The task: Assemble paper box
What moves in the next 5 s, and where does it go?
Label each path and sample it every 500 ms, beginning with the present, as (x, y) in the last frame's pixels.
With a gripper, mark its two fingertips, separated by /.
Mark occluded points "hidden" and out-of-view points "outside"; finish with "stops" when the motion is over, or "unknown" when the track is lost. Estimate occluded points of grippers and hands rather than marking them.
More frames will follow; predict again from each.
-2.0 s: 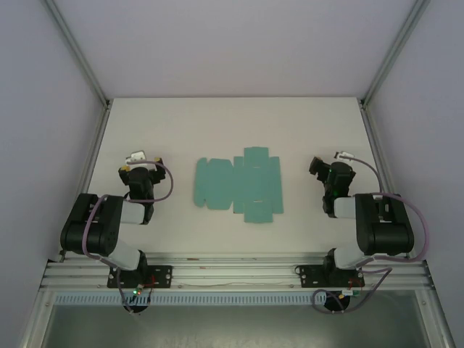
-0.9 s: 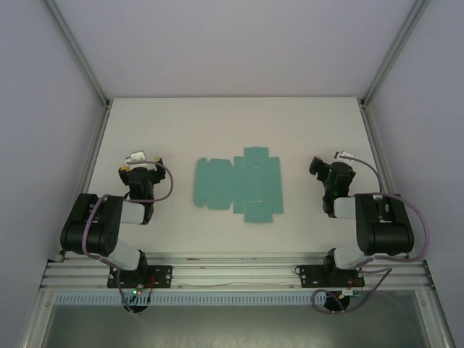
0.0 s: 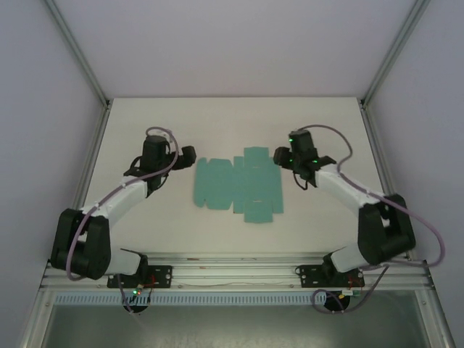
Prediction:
teal paper box blank: (240, 184) (239, 182) (238, 180) (238, 174) (241, 156) (241, 143) (240, 145) (244, 161) (239, 178) (234, 194) (234, 196)
robot's left gripper: (170, 153)/(193, 150) (188, 174)/(208, 171) (204, 175)/(216, 171) (213, 167)/(214, 167) (212, 145)/(212, 145) (205, 141)/(205, 141) (203, 140)/(205, 141) (168, 160)/(190, 155) (172, 166)/(194, 161) (191, 152)/(210, 147) (216, 143)/(231, 142)
robot's right gripper: (274, 154)/(285, 154) (266, 176)/(271, 177) (264, 173)/(268, 174) (263, 170)/(269, 172) (280, 148)/(298, 147) (278, 156)/(286, 152) (281, 154)/(281, 154) (274, 169)/(274, 169) (263, 171)/(263, 171) (248, 166)/(248, 166) (246, 163)/(246, 163)

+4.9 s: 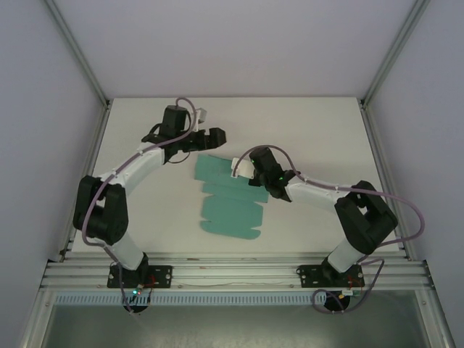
teal paper box blank: (233, 196) (234, 195) (233, 195) (232, 196) (230, 196) (230, 195) (229, 193) stops
robot's left gripper: (212, 140)/(228, 139) (219, 158)/(230, 157) (226, 161)/(234, 158) (233, 159)/(236, 157) (223, 162)/(237, 157) (175, 178)/(196, 170) (177, 188)/(196, 181) (196, 181)/(209, 179) (209, 177)/(214, 177) stops

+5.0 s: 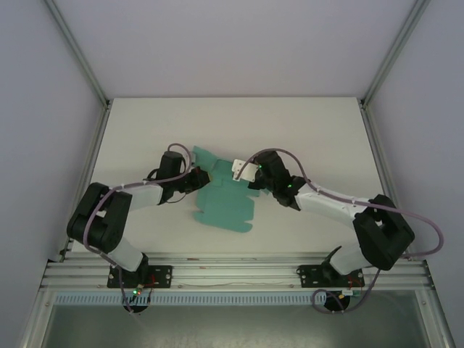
teal paper box blank: (228, 190) (231, 194) (233, 196) (233, 195) (235, 189) (239, 181) (238, 182) (236, 185) stops
robot's left gripper: (212, 178)/(212, 178) (203, 184)/(215, 179) (180, 152)/(203, 156) (199, 156)/(208, 165) (205, 160)/(206, 161) (212, 160)/(213, 160) (214, 166)/(216, 166) (193, 158)/(217, 161) (171, 155)/(192, 152) (200, 171)/(215, 175) (205, 168)/(220, 175)
robot's right gripper: (242, 165)/(242, 165) (242, 167)/(242, 167) (242, 166)/(242, 166) (240, 164)/(240, 164) (242, 162)/(241, 161) (243, 152)/(243, 152) (244, 156)/(244, 156) (243, 158)/(243, 158) stops

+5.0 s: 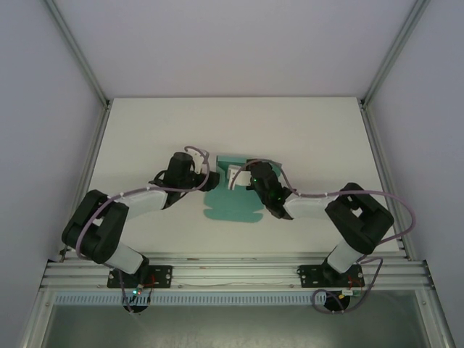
teal paper box blank: (238, 188) (241, 190) (240, 190) (239, 189) (236, 187) (237, 191) (238, 193) (240, 194) (238, 191) (235, 181) (234, 175)
robot's left gripper: (205, 169)/(220, 175) (212, 174)/(224, 181) (219, 171)/(230, 178) (223, 167)/(227, 170) (225, 163)/(226, 163) (228, 166)/(228, 167) (233, 170)/(234, 170) (234, 169)/(236, 171) (236, 166)/(238, 167) (231, 161)/(232, 162) (224, 157)/(225, 157)
robot's right gripper: (243, 161)/(243, 161) (243, 166)/(243, 166) (243, 166)/(243, 166) (243, 165)/(243, 165) (242, 168)/(242, 165) (251, 169)/(267, 145) (236, 154)/(252, 140) (234, 162)/(248, 151) (235, 161)/(249, 150) (253, 162)/(272, 152) (257, 166)/(269, 157)

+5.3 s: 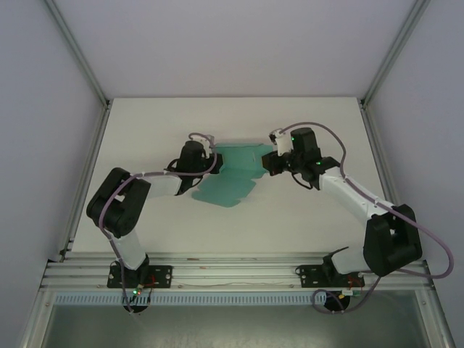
teal paper box blank: (233, 172) (230, 172) (228, 171) (228, 172) (228, 174) (229, 175) (231, 176) (226, 179) (221, 179) (226, 176) (228, 178)
robot's left gripper: (223, 157)/(224, 157) (221, 152)/(223, 152) (219, 151)/(222, 150) (209, 157)/(221, 156) (220, 157)/(224, 157) (221, 157)/(222, 157) (214, 158)/(216, 158) (209, 162)/(211, 162) (207, 164)/(208, 164) (219, 159)/(220, 160) (225, 158)/(226, 158)
robot's right gripper: (258, 158)/(259, 158) (256, 158)/(257, 158) (255, 157)/(256, 157) (253, 162)/(253, 162) (253, 163)/(253, 163) (253, 163)/(262, 155) (268, 149)/(293, 140) (253, 154)/(274, 144) (248, 156)/(266, 145) (255, 165)/(265, 156) (252, 162)/(252, 161)

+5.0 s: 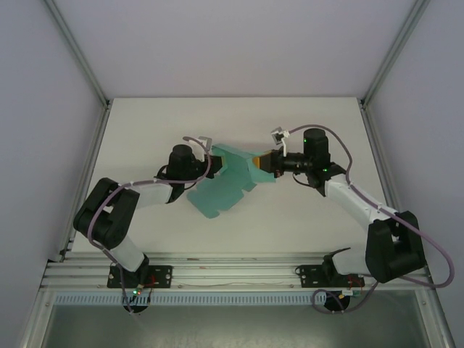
teal paper box blank: (228, 178) (229, 174) (228, 176) (230, 177) (231, 177) (231, 177) (238, 172) stops
robot's right gripper: (252, 162)/(252, 161) (262, 158)/(277, 146) (251, 151)/(269, 136) (241, 162)/(258, 147) (260, 145)/(283, 130) (249, 157)/(269, 142) (246, 146)/(270, 137) (262, 147)/(289, 139) (271, 170)/(296, 160) (267, 178)/(290, 167) (257, 162)/(280, 152)

